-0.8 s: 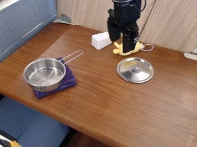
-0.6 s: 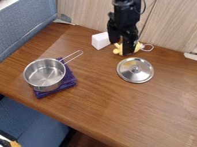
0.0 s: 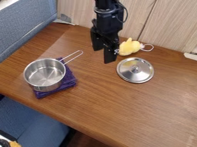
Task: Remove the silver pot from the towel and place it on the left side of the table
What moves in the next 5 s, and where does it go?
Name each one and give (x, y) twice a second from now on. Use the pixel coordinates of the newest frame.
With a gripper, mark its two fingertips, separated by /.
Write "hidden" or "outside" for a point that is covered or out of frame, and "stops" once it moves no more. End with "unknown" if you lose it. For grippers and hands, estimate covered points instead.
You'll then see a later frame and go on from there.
silver pot: (46, 74) (46, 74) (46, 74) (46, 74) (46, 72) (47, 71) (54, 66) (64, 61) (89, 74) (107, 95) (113, 102)
black robot gripper: (98, 49)/(110, 62) (72, 57)/(86, 71) (50, 67)/(66, 78) (50, 77)/(66, 88) (53, 79)/(63, 86) (55, 81)/(61, 85) (64, 77)/(68, 80) (73, 71)/(77, 74) (99, 86)/(104, 89) (117, 110)/(121, 113) (122, 119)/(126, 123)

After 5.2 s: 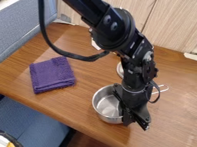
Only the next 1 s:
black robot gripper: (124, 121)/(128, 125) (124, 120)/(132, 130) (120, 114)/(136, 136)

